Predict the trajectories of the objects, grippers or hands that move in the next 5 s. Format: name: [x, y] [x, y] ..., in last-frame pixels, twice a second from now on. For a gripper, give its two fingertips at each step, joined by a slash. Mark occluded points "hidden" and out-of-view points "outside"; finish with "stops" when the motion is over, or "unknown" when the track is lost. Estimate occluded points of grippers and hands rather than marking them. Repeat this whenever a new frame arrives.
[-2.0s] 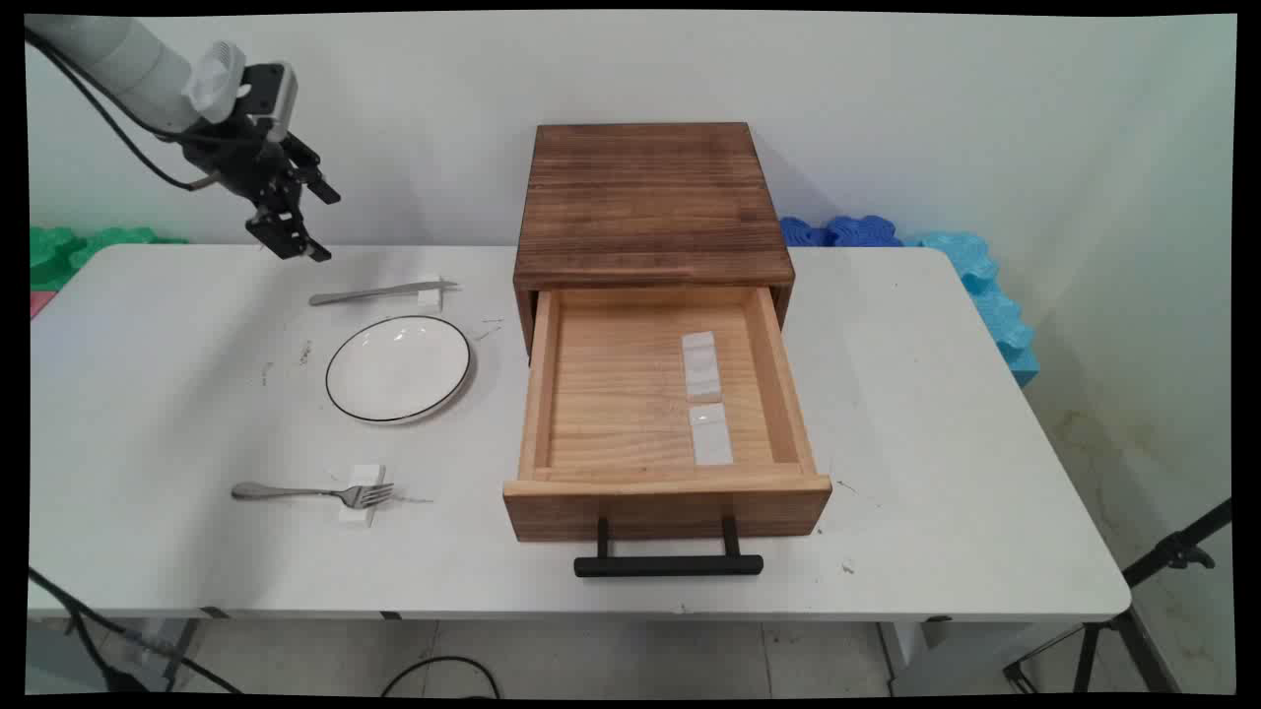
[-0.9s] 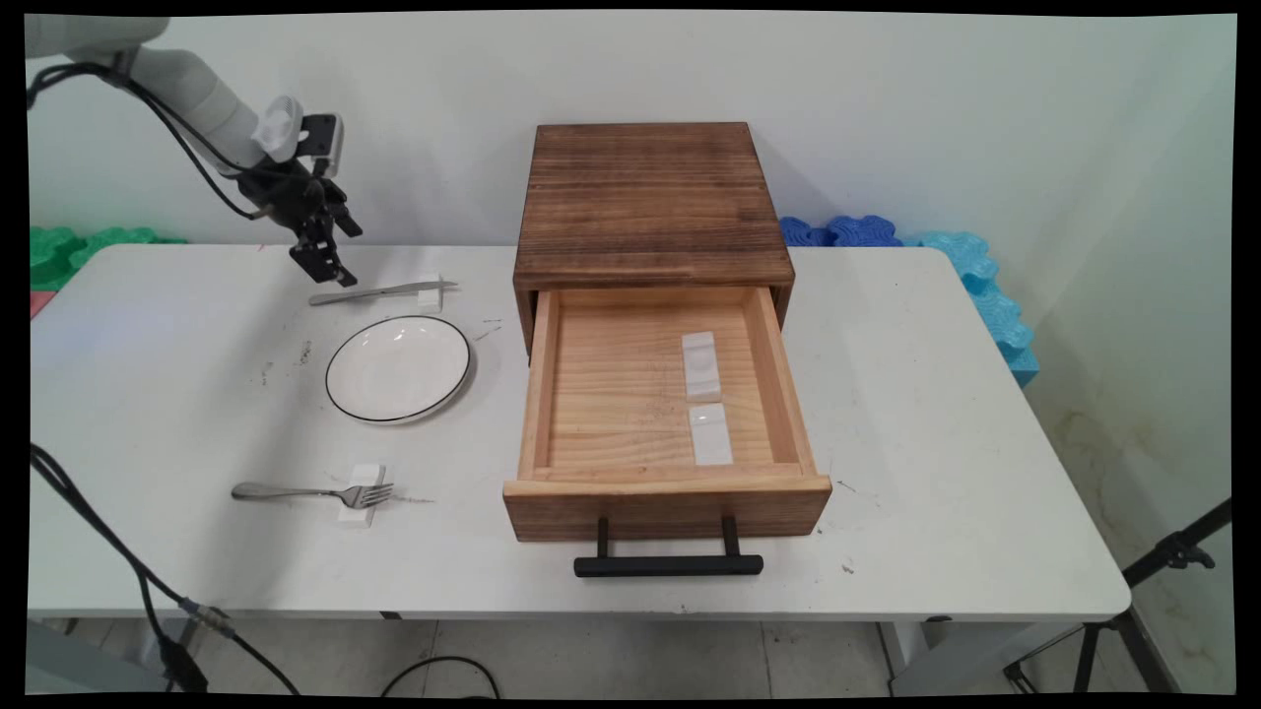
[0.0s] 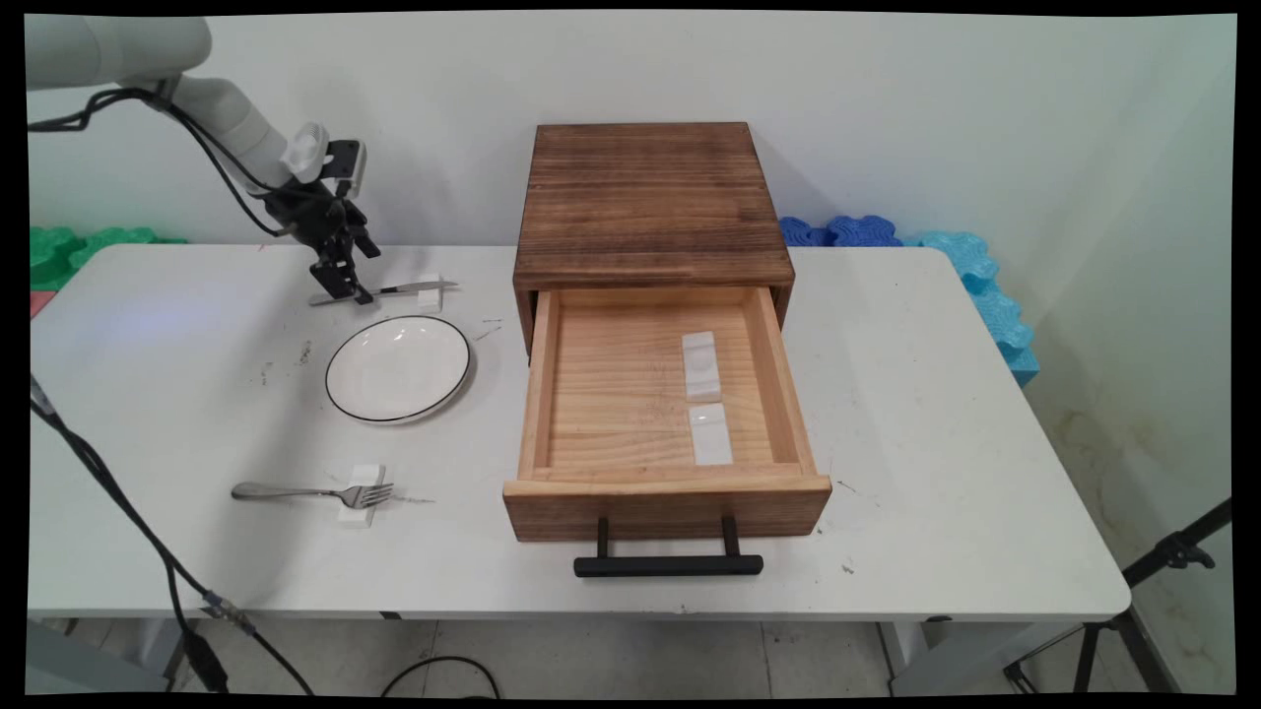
silver table knife: [384, 291] [384, 290] [384, 287] [383, 287] [373, 283] [359, 281] [344, 279] [336, 278] [334, 278] [347, 277] [372, 276]
black robot gripper: [366, 301]/[376, 254] [374, 301]/[381, 263] [379, 295]/[384, 279] [380, 295]/[384, 285] [371, 291]/[375, 281] [357, 289]/[362, 278] [342, 287]/[348, 275] [334, 286]/[340, 273] [333, 286]/[339, 272] [347, 285]/[353, 271] [370, 284]/[376, 270]

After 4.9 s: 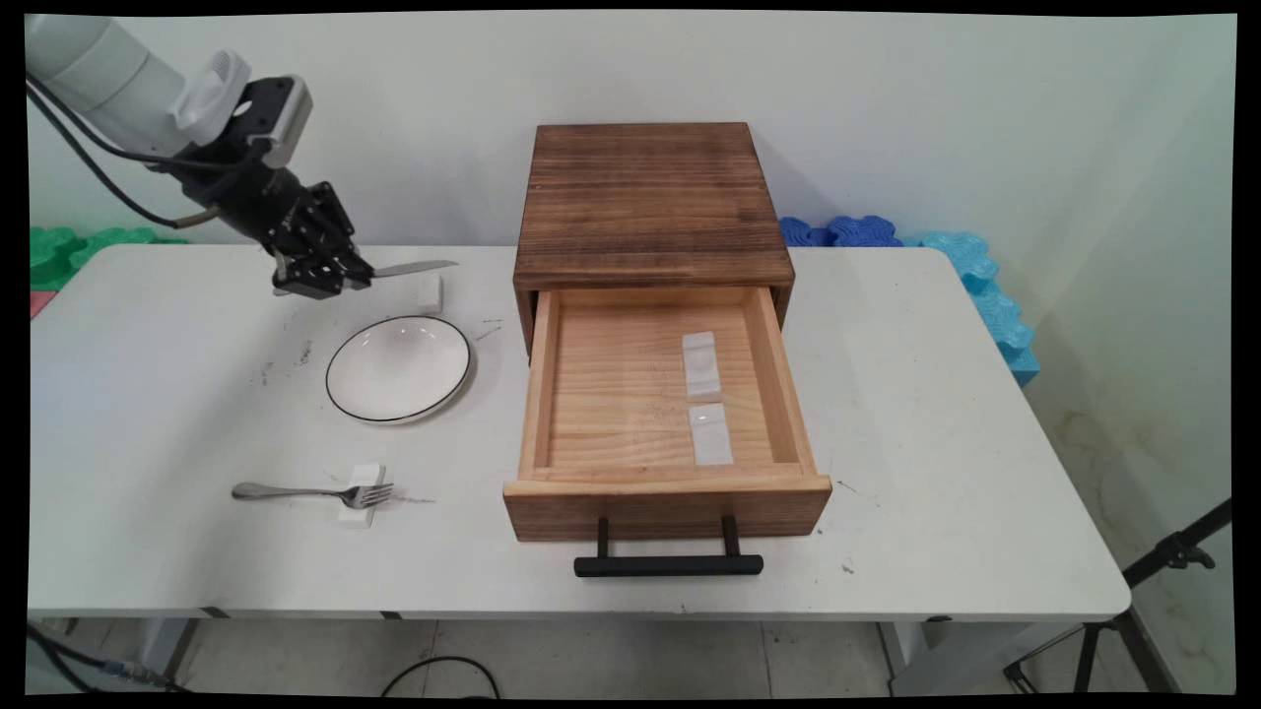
silver table knife: [366, 276] [415, 277] [473, 280] [531, 280] [578, 276] [612, 281] [641, 292] [662, 306] [667, 327] [668, 344] [662, 354]
black robot gripper: [365, 284]/[370, 270] [413, 287]/[419, 273] [470, 290]/[476, 276] [526, 289]/[532, 276] [572, 287]/[578, 274] [606, 293]/[612, 279] [634, 304]/[640, 290] [655, 318]/[661, 304] [662, 338]/[667, 324] [666, 355]/[672, 342] [672, 363]/[677, 352]

